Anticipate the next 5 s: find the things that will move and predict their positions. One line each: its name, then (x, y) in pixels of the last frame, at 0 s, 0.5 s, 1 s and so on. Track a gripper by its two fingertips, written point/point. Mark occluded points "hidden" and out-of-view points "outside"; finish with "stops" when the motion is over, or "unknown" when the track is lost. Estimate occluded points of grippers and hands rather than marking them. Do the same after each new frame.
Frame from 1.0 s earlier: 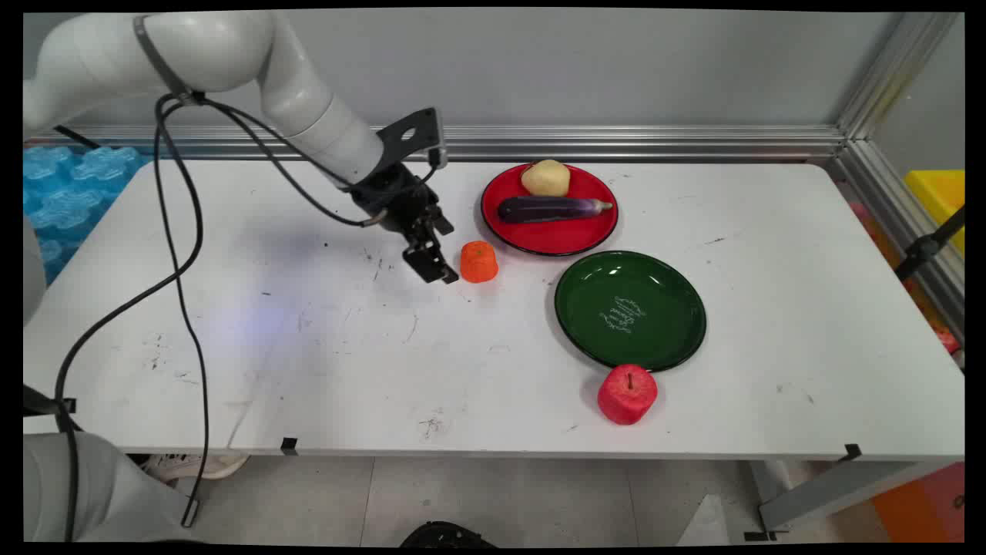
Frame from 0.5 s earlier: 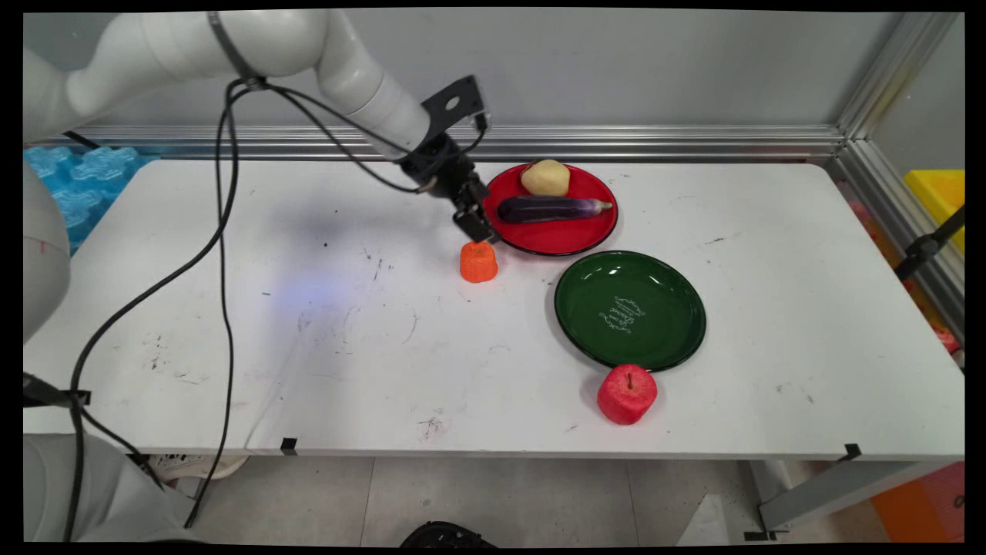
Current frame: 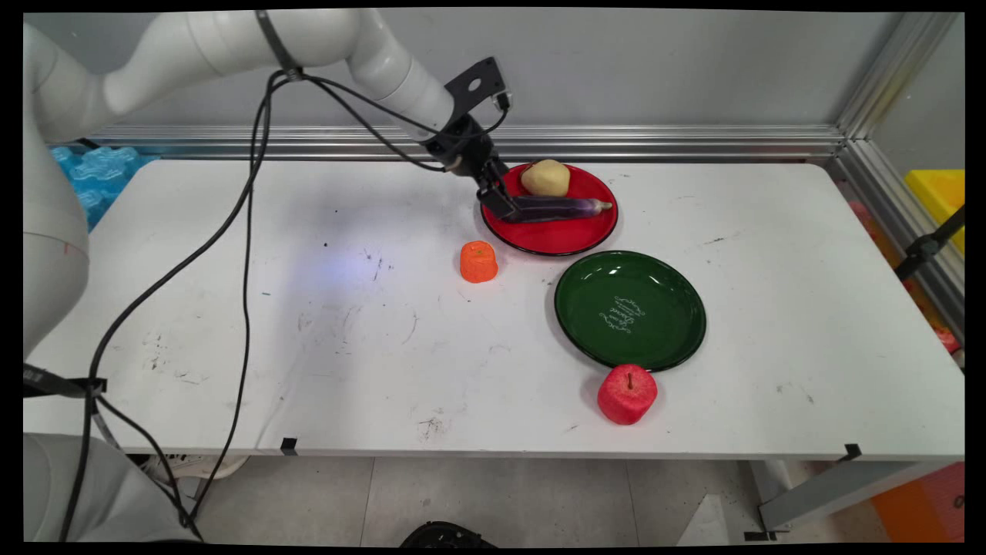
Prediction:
purple eggplant: (550, 208) (550, 208) (550, 208) (550, 208) (551, 209) (562, 204) (574, 199) (591, 196) (589, 206) (562, 229) (522, 258)
robot gripper: (510, 214)/(505, 171) (519, 213)/(515, 171) (523, 219)/(524, 178) (526, 220)/(529, 185) (530, 217)/(533, 198) (539, 213)/(542, 194) (549, 209)/(552, 189) (563, 207)/(566, 186) (558, 219)/(561, 197) (529, 243)/(532, 219) (491, 271)/(494, 247)

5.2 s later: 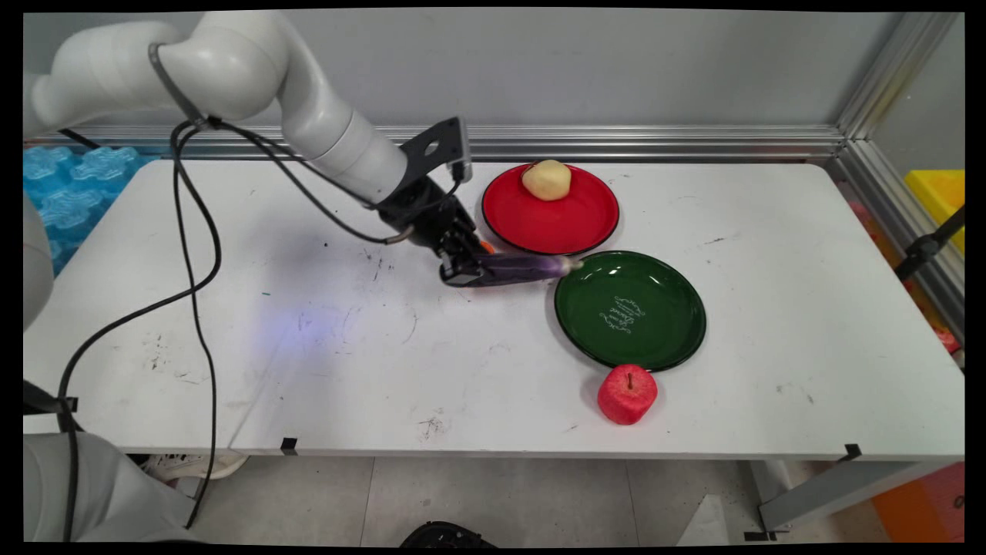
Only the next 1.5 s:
purple eggplant: (505, 270) (485, 289) (480, 297) (482, 298)
robot gripper: (476, 282)/(479, 257) (456, 300)/(460, 275) (454, 309)/(460, 280) (458, 311)/(465, 276)

